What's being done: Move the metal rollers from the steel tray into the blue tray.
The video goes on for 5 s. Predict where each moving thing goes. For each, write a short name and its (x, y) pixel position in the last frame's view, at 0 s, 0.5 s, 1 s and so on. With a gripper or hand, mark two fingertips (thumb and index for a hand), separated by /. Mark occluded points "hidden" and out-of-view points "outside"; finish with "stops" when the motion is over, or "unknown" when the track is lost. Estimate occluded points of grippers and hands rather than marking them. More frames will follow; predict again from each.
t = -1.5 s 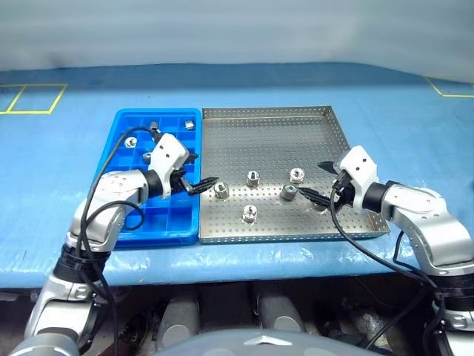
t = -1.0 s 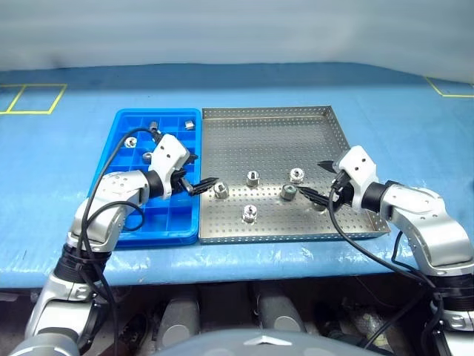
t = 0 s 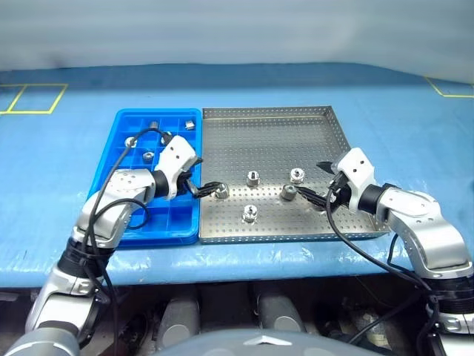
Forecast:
metal roller: (221, 191) (218, 189) (215, 187) (215, 185) (217, 185) (217, 185) (216, 187) (210, 188) (208, 186) (211, 180) (217, 171)
metal roller: (250, 214) (246, 213) (242, 212) (240, 212) (241, 212) (244, 210) (242, 210) (236, 211) stops
metal roller: (253, 179) (249, 178) (244, 178) (242, 178) (243, 177) (245, 177) (242, 177) (236, 177) stops
metal roller: (288, 193) (284, 191) (280, 190) (277, 189) (278, 188) (280, 188) (278, 188) (272, 186) stops
metal roller: (297, 176) (292, 174) (287, 173) (284, 172) (285, 172) (287, 172) (284, 171) (278, 170) stops
metal roller: (319, 202) (316, 200) (312, 197) (311, 196) (312, 196) (314, 196) (310, 195) (304, 192) stops
left gripper: (223, 184)/(204, 160) (218, 188)/(203, 166) (213, 191)/(203, 173) (209, 192)/(202, 176) (213, 198)/(205, 177) (217, 195)/(209, 176) (225, 198)/(216, 179) (224, 198)/(213, 180) (219, 195)/(208, 179) (222, 188)/(214, 173) (229, 177)/(221, 164)
right gripper: (295, 187)/(315, 164) (292, 189)/(314, 166) (290, 190)/(313, 168) (288, 189)/(312, 168) (289, 188)/(312, 167) (288, 188)/(312, 166) (284, 191)/(308, 169) (283, 191)/(308, 169) (283, 190)/(307, 168) (277, 192)/(300, 168) (267, 196)/(287, 169)

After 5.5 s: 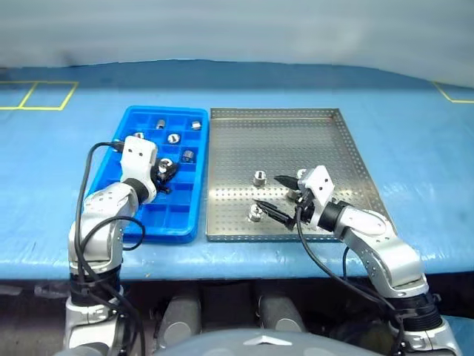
metal roller: (166, 166) (143, 159) hidden hidden (138, 169) (140, 170) (145, 169) (126, 178) (116, 183) stops
metal roller: (256, 212) (264, 215) (265, 215) (266, 215) (268, 216) (269, 217) (273, 217) (260, 216) (253, 214) (251, 212) (223, 206)
metal roller: (260, 178) (270, 180) (270, 180) (271, 181) (273, 182) (274, 182) (278, 182) (263, 180) (255, 179) stops
metal roller: (303, 176) hidden hidden hidden (321, 182) (321, 182) (326, 184) (308, 179) (299, 175) (298, 174) hidden
metal roller: (331, 204) hidden hidden hidden (347, 210) (347, 210) hidden (327, 204) (321, 202) hidden hidden
left gripper: (178, 165)/(160, 161) (153, 156)/(136, 156) (150, 153)/(122, 154) (137, 153)/(103, 157) (110, 164)/(74, 171) (103, 174)/(65, 184) (129, 113)/(87, 117) (234, 173)/(213, 155) (255, 216)/(245, 192) (255, 218)/(248, 201) (228, 210)/(219, 197)
right gripper: (254, 200)/(273, 177) (250, 199)/(268, 177) (251, 197)/(271, 175) (252, 197)/(272, 176) (253, 196)/(274, 176) (253, 194)/(275, 175) (260, 194)/(282, 173) (288, 203)/(312, 179) (283, 210)/(307, 187) (278, 211)/(302, 187) (271, 207)/(294, 184)

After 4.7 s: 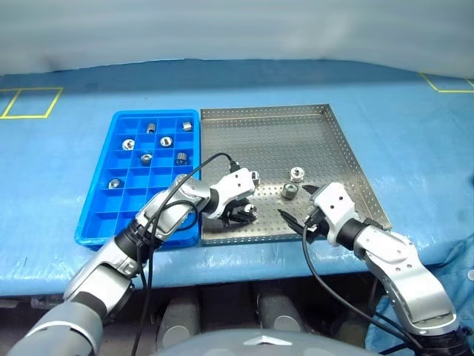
metal roller: (115, 183) (119, 181) (123, 178) (130, 175) (137, 172) hidden (123, 179) (114, 185) (110, 187) hidden hidden
metal roller: (251, 212) (203, 202) (156, 191) (126, 195) (123, 211) hidden (115, 224) (107, 230) (103, 233) hidden hidden
metal roller: (254, 179) (257, 179) (260, 179) (266, 180) (273, 182) (270, 182) (259, 180) (247, 179) (229, 176) (180, 179) (151, 180)
left gripper: (256, 217)/(249, 202) (210, 205)/(199, 194) (165, 193)/(150, 187) (136, 196)/(118, 193) (148, 187)/(125, 187) (208, 163)/(181, 159) (260, 179)/(243, 165) (255, 180)/(242, 169) (243, 179)/(231, 170) (193, 178)/(178, 173) (165, 179)/(144, 174)
right gripper: (278, 209)/(301, 186) (267, 206)/(289, 182) (256, 203)/(276, 178) (249, 200)/(268, 175) (248, 197)/(266, 172) (256, 198)/(276, 173) (269, 202)/(291, 178) (268, 202)/(292, 179) (264, 202)/(287, 178) (256, 204)/(277, 178) (251, 204)/(271, 178)

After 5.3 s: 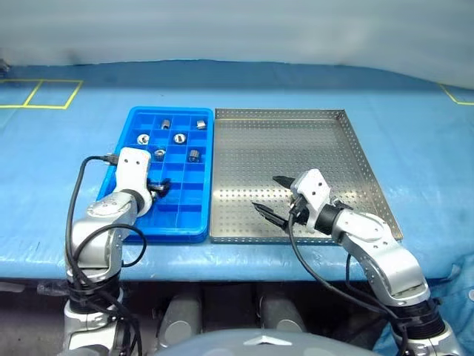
metal roller: hidden hidden (124, 178) (124, 178) (124, 178) hidden (151, 166) (154, 165) (135, 172) (130, 174) (126, 176)
metal roller: hidden hidden hidden (141, 196) (142, 196) (156, 189) (165, 184) hidden (153, 191) (148, 192) (144, 194)
metal roller: (297, 197) (297, 197) (297, 196) (295, 194) (272, 174) (210, 157) (184, 159) (199, 169) hidden hidden hidden
metal roller: hidden hidden (305, 177) (305, 177) hidden (318, 182) (331, 191) (335, 194) hidden hidden hidden
metal roller: (333, 204) hidden hidden hidden hidden (342, 212) (356, 222) (361, 225) hidden hidden hidden
left gripper: (168, 180)/(141, 174) (211, 191)/(189, 177) (254, 202)/(238, 180) (251, 204)/(235, 182) (227, 195)/(209, 177) (187, 190)/(162, 177) (185, 194)/(159, 185) (204, 191)/(180, 178) (244, 185)/(224, 169) (247, 191)/(228, 174) (249, 197)/(232, 178)
right gripper: (252, 202)/(273, 177) (266, 201)/(286, 184) (281, 200)/(300, 191) (286, 197)/(304, 189) (261, 177)/(281, 170) (201, 163)/(219, 151) (176, 166)/(195, 154) (189, 158)/(207, 135) (278, 161)/(298, 158) (281, 168)/(299, 163) (284, 175)/(300, 169)

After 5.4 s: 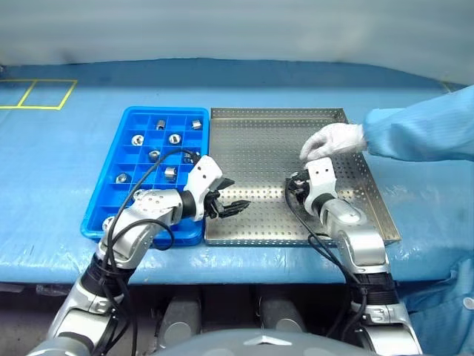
metal roller: (122, 178) (127, 175) (133, 173) (131, 173) (128, 175) (138, 170) (149, 166) hidden hidden hidden hidden
metal roller: (110, 224) hidden hidden hidden hidden hidden (139, 205) hidden hidden hidden hidden
metal roller: (140, 196) (145, 194) (150, 191) (148, 191) hidden (156, 187) (164, 184) hidden hidden hidden hidden
metal roller: (171, 174) (176, 172) (180, 170) hidden (174, 172) (185, 169) (195, 167) (191, 168) stops
metal roller: (296, 181) (286, 188) (279, 190) (278, 189) (266, 181) hidden (238, 194) (232, 197) (227, 199) (227, 199) (237, 191)
metal roller: hidden hidden hidden (338, 210) hidden (347, 219) (355, 223) (352, 220) (346, 217) stops
left gripper: (250, 202)/(235, 182) (232, 195)/(213, 177) (218, 191)/(198, 176) (222, 191)/(201, 175) (207, 201)/(187, 185) (153, 200)/(128, 185) (162, 202)/(138, 187) (184, 203)/(162, 185) (192, 202)/(170, 185) (188, 204)/(168, 187) (188, 205)/(168, 187)
right gripper: (287, 180)/(301, 173) (267, 181)/(287, 172) (258, 181)/(279, 171) (263, 191)/(284, 181) (253, 185)/(274, 175) (193, 194)/(205, 178) (199, 188)/(207, 170) (217, 197)/(228, 174) (223, 207)/(236, 183) (219, 206)/(229, 190) (229, 196)/(239, 182)

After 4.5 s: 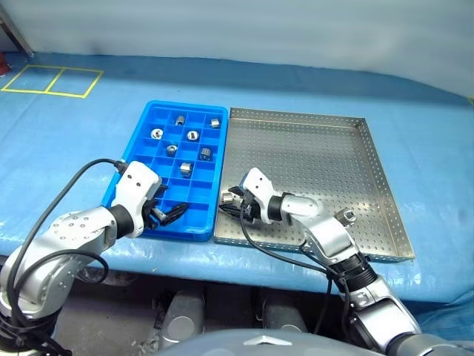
metal roller: hidden hidden hidden (153, 165) (153, 165) (134, 172) (121, 178) stops
metal roller: hidden hidden hidden (137, 205) hidden hidden (108, 225) (110, 224) stops
metal roller: hidden hidden hidden (167, 182) (168, 183) (152, 191) (139, 196) stops
metal roller: (186, 168) (187, 168) (192, 167) (198, 166) (199, 167) (181, 170) (170, 174) stops
metal roller: (227, 199) (237, 191) (202, 195) (175, 197) (181, 214) hidden hidden hidden hidden hidden hidden
metal roller: (346, 217) (347, 217) (352, 221) (358, 225) (358, 225) hidden (324, 200) (294, 191) (274, 191) stops
left gripper: (188, 204)/(168, 187) (188, 205)/(168, 187) (164, 205)/(141, 191) (147, 203)/(120, 193) (181, 197)/(157, 184) (258, 198)/(240, 179) (266, 209)/(251, 187) (263, 211)/(248, 189) (250, 205)/(234, 186) (242, 202)/(226, 184) (242, 202)/(225, 184)
right gripper: (219, 206)/(229, 190) (229, 196)/(239, 182) (194, 202)/(204, 186) (168, 206)/(177, 189) (192, 190)/(207, 166) (285, 189)/(305, 183) (307, 203)/(323, 195) (310, 203)/(325, 194) (302, 195)/(319, 187) (279, 185)/(300, 178) (269, 191)/(288, 183)
white-gloved hand: outside outside outside outside outside (436, 173)/(405, 157) (344, 190)/(329, 186) (296, 185)/(286, 183) (346, 172)/(324, 165) (455, 217)/(430, 204) (455, 239)/(439, 227)
bare hand: outside outside outside (438, 355)/(410, 324) (438, 355)/(409, 328) (434, 355)/(404, 326) (435, 355)/(405, 331) (440, 355)/(410, 336) (455, 355)/(430, 341) outside outside

